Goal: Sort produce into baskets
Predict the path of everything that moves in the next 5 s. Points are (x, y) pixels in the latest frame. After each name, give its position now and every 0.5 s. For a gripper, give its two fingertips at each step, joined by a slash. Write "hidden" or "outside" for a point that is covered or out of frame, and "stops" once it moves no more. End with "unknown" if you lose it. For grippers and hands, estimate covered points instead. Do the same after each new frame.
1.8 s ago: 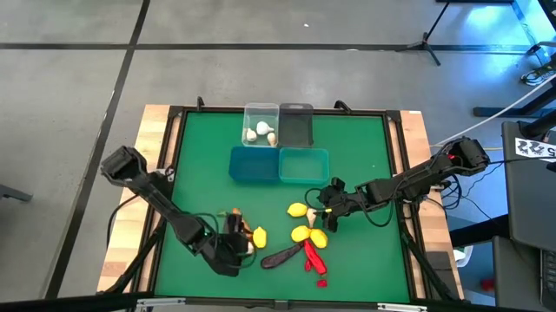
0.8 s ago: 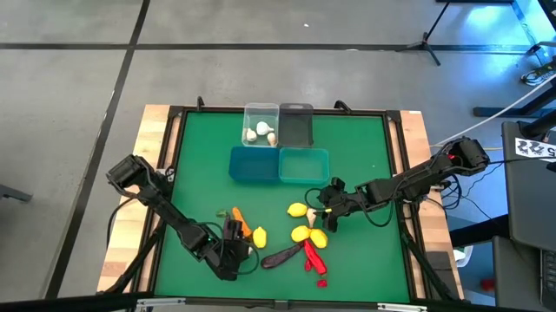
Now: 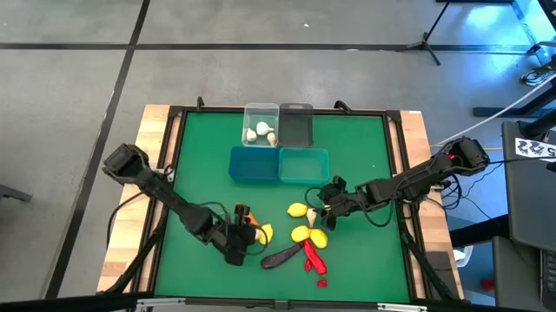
white garlic bulb: (256, 234) (252, 170) (251, 122) (253, 115) stops
small white garlic bulb: hidden hidden hidden hidden hidden hidden (333, 209) (324, 207) (315, 204) stops
robot's left gripper: (258, 229)/(257, 240) (258, 170)/(261, 181) (253, 110)/(259, 119) (253, 110)/(261, 120) (272, 134)/(275, 148) (291, 182)/(289, 199) (293, 190)/(291, 206) (293, 190)/(291, 206) (293, 190)/(291, 206) (298, 201)/(293, 217) (318, 203)/(311, 218)
robot's right gripper: (312, 210)/(317, 196) (312, 204)/(317, 190) (309, 199)/(316, 186) (309, 199)/(316, 186) (310, 199)/(317, 186) (327, 195)/(336, 184) (341, 208)/(352, 199) (328, 211)/(338, 202) (305, 213)/(312, 201) (318, 221)/(323, 207) (324, 226)/(329, 212)

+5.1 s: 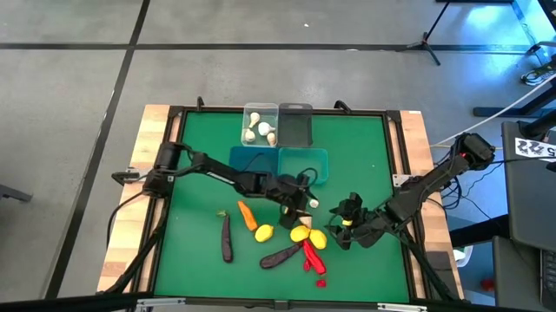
beige pointed garlic bulb: (306, 220) (306, 220) (306, 220) (306, 220) (306, 221) (306, 222) (305, 224) (306, 225) (306, 219) (307, 207) (284, 137)
yellow lemon: (292, 209) hidden hidden hidden hidden hidden hidden hidden hidden (281, 205) (281, 205)
robot's left gripper: (317, 202)/(312, 217) (302, 207)/(296, 221) (302, 204)/(297, 219) (312, 207)/(306, 221) (312, 212)/(305, 226) (310, 216)/(303, 230) (310, 218)/(304, 228) (309, 219)/(303, 229) (309, 220)/(305, 228) (307, 200)/(304, 209) (281, 126)/(284, 135)

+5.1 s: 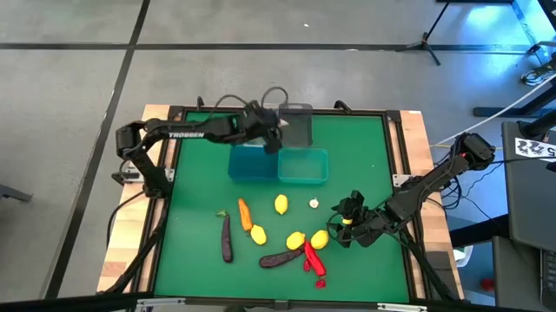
beige pointed garlic bulb: (280, 123) hidden hidden hidden hidden hidden hidden hidden hidden (261, 143) (261, 143)
robot's left gripper: (273, 118)/(277, 126) (250, 110)/(256, 116) (256, 115)/(260, 122) (259, 119)/(262, 127) (254, 123)/(258, 131) (256, 122)/(261, 131) (260, 118)/(267, 131) (281, 137)/(288, 148) (305, 183)/(307, 200) (318, 199)/(319, 215) (319, 193)/(320, 209)

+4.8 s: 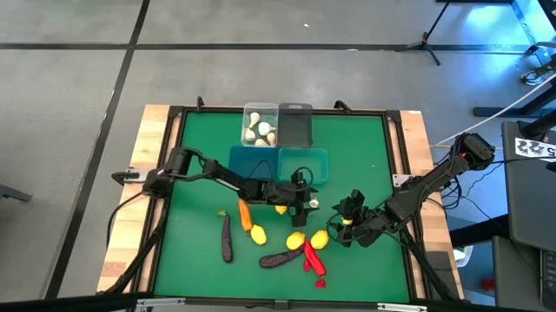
small white garlic bulb: (314, 204) (314, 204) (314, 204) hidden hidden hidden hidden hidden hidden (254, 124) hidden
robot's left gripper: (319, 193)/(320, 209) (317, 194)/(318, 210) (322, 198)/(322, 213) (320, 198)/(323, 212) (315, 197)/(318, 209) (316, 200)/(318, 207) (316, 197)/(317, 204) (290, 135)/(294, 142) (262, 108)/(266, 113) (257, 115)/(263, 124) (264, 141)/(266, 154)

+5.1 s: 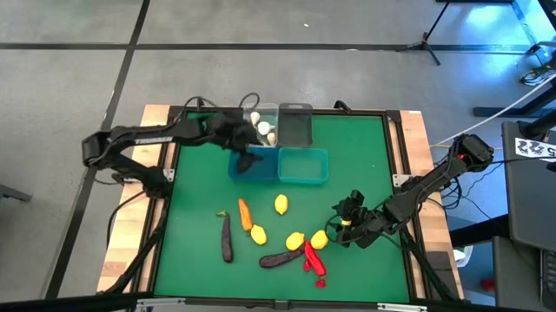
small green vegetable: (222, 213) (222, 213) (222, 213) (221, 213) (220, 213) (219, 212) (218, 213) (227, 192) (247, 154) (267, 129) (286, 120)
robot's left gripper: (263, 147)/(264, 161) (246, 194)/(247, 209) (226, 195)/(231, 209) (221, 198)/(228, 210) (219, 203)/(225, 216) (220, 206)/(226, 216) (222, 211)/(225, 215) (231, 193)/(233, 196) (248, 146)/(250, 149) (278, 123)/(281, 126) (291, 113)/(294, 116)

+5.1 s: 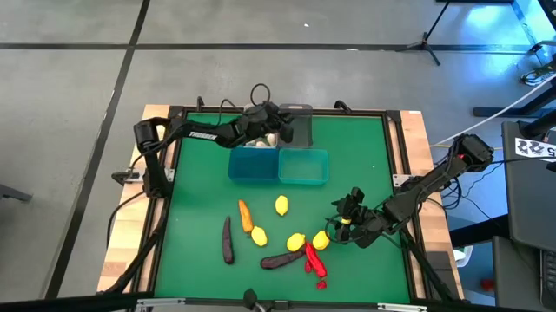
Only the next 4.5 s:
small green vegetable: (289, 119) (291, 133) stops
robot's left gripper: (291, 114)/(295, 117) (303, 145)/(305, 154) (300, 214)/(295, 226) (285, 234)/(283, 245) (243, 200)/(250, 208) (243, 205)/(252, 209) (241, 213)/(251, 216) stops

